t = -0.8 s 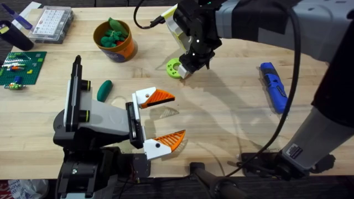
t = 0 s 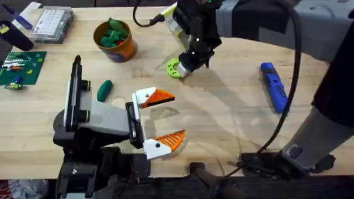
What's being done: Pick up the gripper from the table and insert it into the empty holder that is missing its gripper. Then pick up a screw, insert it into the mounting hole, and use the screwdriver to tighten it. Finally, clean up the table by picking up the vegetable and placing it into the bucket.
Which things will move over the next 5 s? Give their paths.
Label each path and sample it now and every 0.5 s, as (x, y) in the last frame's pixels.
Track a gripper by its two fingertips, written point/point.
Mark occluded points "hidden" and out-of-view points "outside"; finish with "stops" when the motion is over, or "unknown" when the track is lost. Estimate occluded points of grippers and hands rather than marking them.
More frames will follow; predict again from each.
right gripper: (179, 71)/(184, 75) (179, 70)/(184, 74) (178, 69)/(183, 72) (177, 67)/(183, 71) stops

